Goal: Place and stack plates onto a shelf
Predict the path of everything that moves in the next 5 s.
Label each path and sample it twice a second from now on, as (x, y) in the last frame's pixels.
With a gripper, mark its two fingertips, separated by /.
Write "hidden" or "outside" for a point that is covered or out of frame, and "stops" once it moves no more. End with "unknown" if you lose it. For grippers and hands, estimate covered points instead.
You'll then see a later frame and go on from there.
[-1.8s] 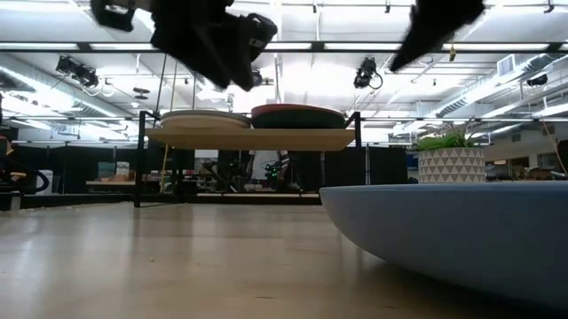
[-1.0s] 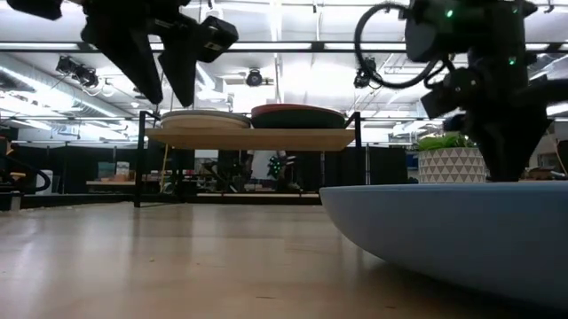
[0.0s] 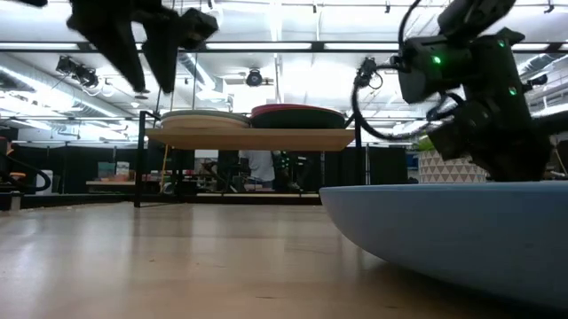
orange plate: hidden (457, 90) (447, 63) (430, 18) (424, 10) (411, 5) (331, 8) (235, 57) (218, 85) (215, 92) (209, 100)
robot's left gripper: (168, 94)/(142, 91) (217, 52)/(197, 53) (285, 10)/(267, 29) outside/(327, 26) (350, 0)/(340, 21) (339, 21)/(332, 33) (287, 17)/(282, 25) (200, 53)/(198, 57) (199, 83)/(197, 86) (198, 87)/(196, 90) (197, 86)/(191, 95)
robot's right gripper: (522, 211)/(520, 211) (453, 143)/(452, 144) (416, 98)/(416, 100) (408, 83)/(407, 85) (402, 78)/(402, 80) (390, 62)/(389, 74) (388, 12)/(386, 33) outside/(386, 9) outside/(377, 15) stops

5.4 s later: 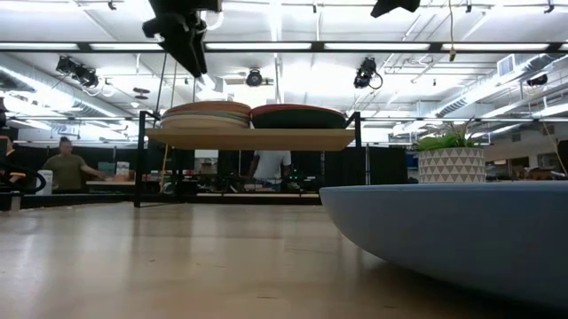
blue plate: (515, 237) (515, 237) (515, 237) (515, 237) (515, 237) (515, 237) (515, 237) (497, 182) (431, 155) (366, 129) (300, 103)
robot's left gripper: (203, 75)/(197, 78) (227, 96)/(229, 97) (227, 121)/(228, 124) (240, 68)/(233, 61) (259, 84)/(226, 86) (315, 146)/(252, 169) (367, 166)/(294, 207) (316, 219)/(312, 221) (256, 21)/(254, 21) (277, 58)/(276, 58) (281, 103)/(280, 103)
robot's right gripper: outside/(374, 15) outside/(372, 13) outside/(370, 13) outside/(368, 13) (367, 19)/(368, 34) (366, 18)/(367, 33) (363, 15)/(364, 31) (362, 15)/(364, 31) (372, 15)/(373, 31) outside/(386, 4) outside/(379, 5)

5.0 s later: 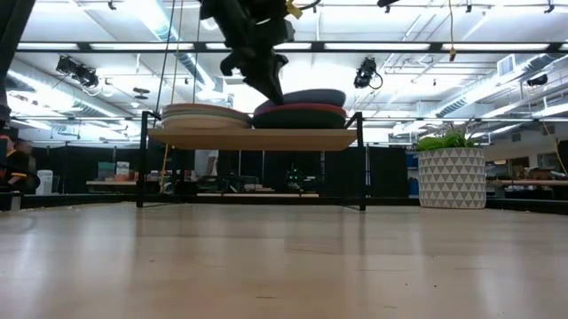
robot's left gripper: (281, 103)/(280, 103) (293, 63)/(288, 64) (267, 49)/(260, 45) (205, 46)/(198, 42) (170, 74)/(162, 72) (129, 61)/(125, 60) (82, 23)/(76, 21) stops
robot's right gripper: outside/(379, 5) (374, 0)/(378, 9) (386, 26)/(388, 37) (409, 44)/(409, 57) (423, 73)/(422, 84) (437, 68)/(434, 79) (436, 83)/(434, 94) stops

